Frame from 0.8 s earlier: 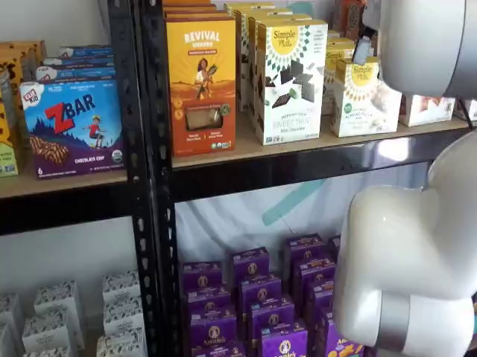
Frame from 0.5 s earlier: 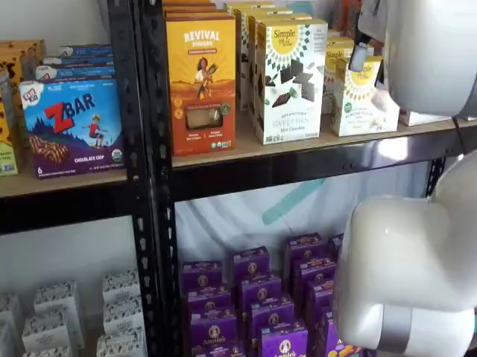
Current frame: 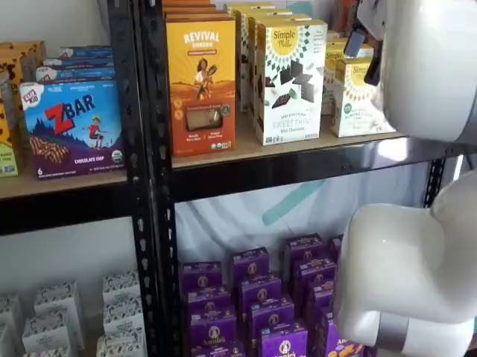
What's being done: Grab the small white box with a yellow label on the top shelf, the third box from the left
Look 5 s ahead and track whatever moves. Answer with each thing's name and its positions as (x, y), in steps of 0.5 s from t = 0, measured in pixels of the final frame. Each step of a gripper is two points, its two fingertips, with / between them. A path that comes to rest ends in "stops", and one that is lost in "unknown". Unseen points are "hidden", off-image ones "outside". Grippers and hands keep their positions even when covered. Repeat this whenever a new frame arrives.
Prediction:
robot gripper: (350, 55)/(370, 84) (357, 40)/(373, 71) (354, 49)/(373, 77) (354, 57)/(374, 83) (358, 62)/(378, 90) (360, 66)/(379, 94) (358, 67)/(376, 95) (359, 71)/(373, 95) (362, 79)/(370, 94) (363, 80)/(370, 93) (367, 84)/(374, 96)

